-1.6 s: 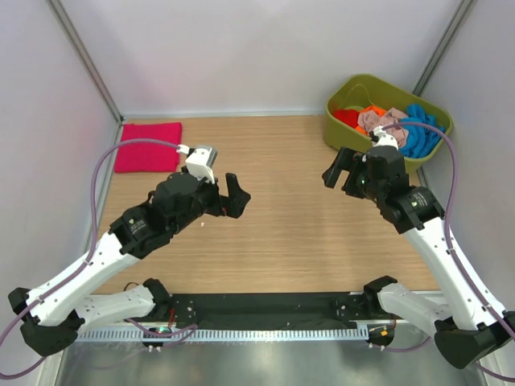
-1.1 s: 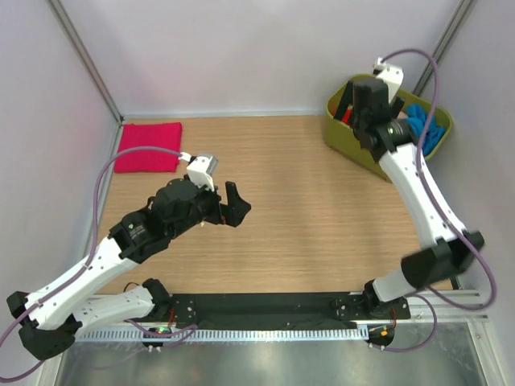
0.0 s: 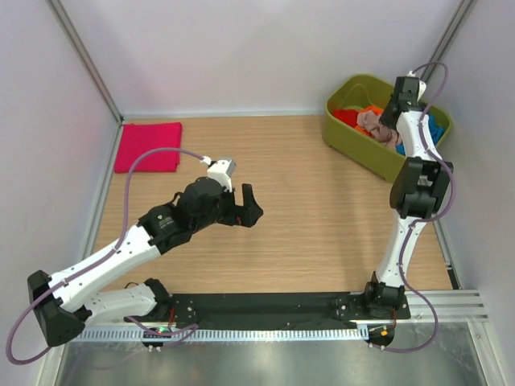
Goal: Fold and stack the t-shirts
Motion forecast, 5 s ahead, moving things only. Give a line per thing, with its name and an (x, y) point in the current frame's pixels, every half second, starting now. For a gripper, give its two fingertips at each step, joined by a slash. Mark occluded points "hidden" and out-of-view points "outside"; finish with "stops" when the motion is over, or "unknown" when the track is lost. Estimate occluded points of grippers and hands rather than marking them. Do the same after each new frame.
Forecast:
dusty pink t-shirt: (384, 126) (339, 159) (295, 191) (282, 249) (282, 248) (279, 240) (277, 215) (278, 206) (267, 236) (271, 237) (273, 236)
robot's left gripper: (236, 206)/(262, 210) (225, 194)/(253, 196) (193, 191)/(223, 188) (211, 222)/(239, 222) (235, 234)/(259, 235) (244, 219)/(244, 219) (210, 192)/(211, 192) (192, 168)/(192, 168) (205, 233)/(206, 233) (202, 230)/(223, 227) (216, 238)/(231, 235)
robot's right gripper: (386, 124)/(386, 124) (391, 37)/(391, 37) (307, 139)/(308, 139) (295, 197)/(314, 200) (319, 235)/(335, 238) (332, 213)/(332, 213) (346, 174)/(346, 174) (361, 150)/(361, 150) (320, 219)/(321, 220) (312, 206)/(323, 208) (282, 202)/(293, 202)

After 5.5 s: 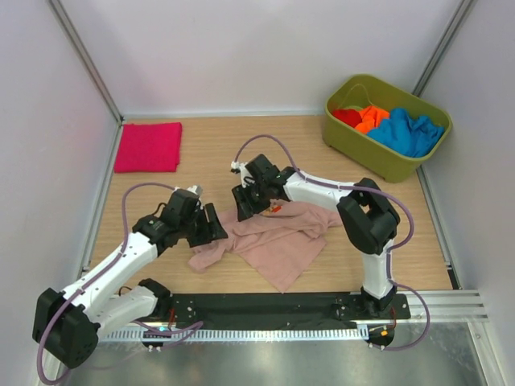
dusty pink t-shirt: (273, 236) (273, 236) (277, 236) (282, 235) (291, 231) (298, 228) (298, 228) (298, 228) (298, 228) (298, 224) (300, 218)
robot's left gripper: (212, 240)/(226, 235) (196, 242)/(214, 235) (194, 241)/(211, 234) (213, 249)/(228, 245) (211, 243)/(227, 239) (207, 226)/(220, 217) (193, 218)/(204, 206) (194, 219)/(205, 207) (194, 219)/(205, 207) (197, 220)/(208, 209) (230, 243)/(241, 239)
robot's right gripper: (240, 218)/(250, 213) (256, 214)/(256, 214) (291, 188)/(291, 188) (314, 207)/(314, 207) (329, 196)/(329, 196) (282, 202)/(290, 201) (239, 239)/(248, 235) (244, 236)/(251, 233) (242, 235)/(250, 232) (264, 212)/(264, 212) (343, 161)/(343, 161)

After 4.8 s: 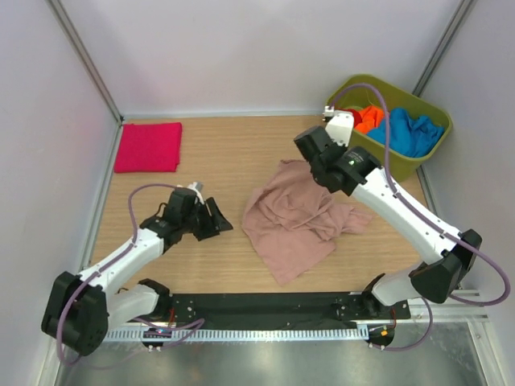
dusty pink t-shirt: (299, 216) (302, 222) (302, 224) (302, 226) (301, 226) (287, 181) (269, 166) (251, 155) (252, 87) (266, 174) (247, 183)
robot's left gripper: (219, 232)/(231, 226) (247, 263)/(261, 261) (278, 275)/(290, 273) (272, 278)/(286, 276) (280, 277)/(280, 277) (201, 155)/(201, 155) (137, 127)/(137, 127) (138, 69)/(138, 69) (74, 62)/(74, 62) (97, 142)/(97, 142) (100, 97)/(100, 97)
robot's right gripper: (326, 163)/(326, 163) (342, 163)/(342, 163) (341, 170)/(341, 170) (339, 176)/(339, 176) (339, 177)/(339, 177) (397, 84)/(397, 84) (442, 82)/(442, 82) (332, 41)/(332, 41) outside (422, 105)/(422, 105) (402, 57)/(402, 57)

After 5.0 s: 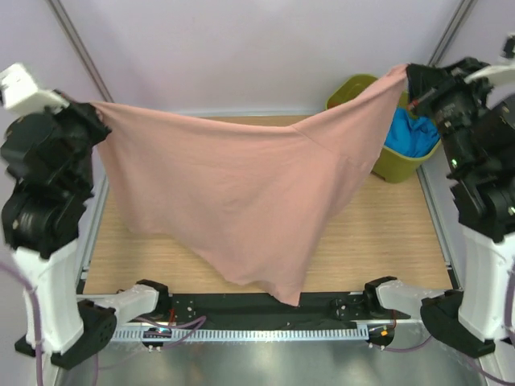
dusty pink t-shirt: (247, 186) (242, 135) (251, 144) (257, 189) (257, 201) (264, 166) (259, 186) (255, 225) (234, 201) (229, 189) (226, 187)
robot's left gripper: (94, 101)/(94, 101) (106, 59)/(106, 59) (98, 122)/(98, 122) (143, 191)/(143, 191) (145, 205)/(145, 205) (71, 138)/(71, 138) (42, 150)/(42, 150) (133, 123)/(133, 123) (139, 132)/(139, 132) (133, 121)/(133, 121) (133, 142)/(133, 142)
robot's right gripper: (408, 63)/(408, 63) (366, 26)/(366, 26) (411, 84)/(411, 84) (371, 202)/(371, 202) (364, 214)/(364, 214) (453, 109)/(453, 109) outside (349, 73)/(349, 73) (298, 99)/(298, 99) (293, 95)/(293, 95) (296, 111)/(296, 111)

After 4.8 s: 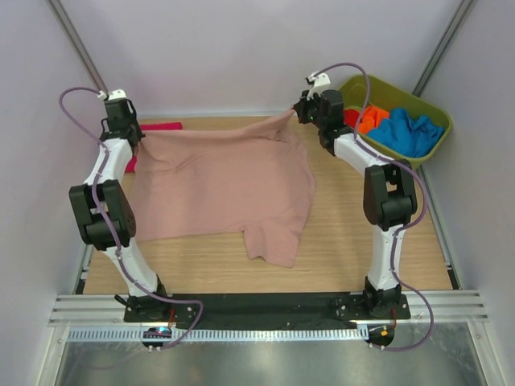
dusty pink t-shirt: (226, 185) (226, 192) (226, 195) (226, 195) (226, 195) (237, 204) (252, 214) stops
robot's left gripper: (132, 134)/(132, 134) (132, 151)/(133, 151) (124, 185)/(137, 182) (144, 194)/(159, 187) (150, 202)/(166, 192) (154, 199)/(171, 188) (161, 204)/(176, 193) (163, 199)/(175, 189) (168, 197)/(179, 188) (165, 194)/(172, 189) (157, 189)/(167, 182)
robot's right gripper: (296, 106)/(296, 106) (300, 126)/(300, 126) (306, 174)/(313, 175) (310, 191)/(324, 196) (309, 200)/(314, 202) (328, 212)/(328, 212) (342, 220)/(349, 223) (319, 184)/(331, 186) (305, 174)/(318, 173) (303, 178)/(314, 178) (304, 179)/(304, 179)

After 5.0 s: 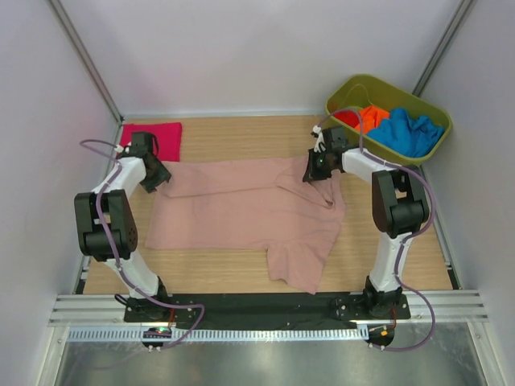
robot's left gripper: (157, 189)/(166, 181) (158, 184)/(169, 177) (161, 184)/(174, 178) (165, 190)/(174, 185) (167, 184)/(167, 184) (161, 182)/(161, 182) (156, 177)/(156, 177) (152, 182)/(154, 181) (148, 185)/(163, 177) (156, 192)/(170, 182) (163, 192)/(167, 189)
robot's right gripper: (304, 180)/(304, 180) (303, 201)/(309, 201) (299, 197)/(308, 198) (297, 202)/(307, 202) (297, 202)/(303, 202) (299, 197)/(299, 197) (293, 193)/(293, 193) (295, 207)/(304, 208) (329, 191)/(339, 195) (324, 203)/(333, 208) (327, 205)/(328, 205)

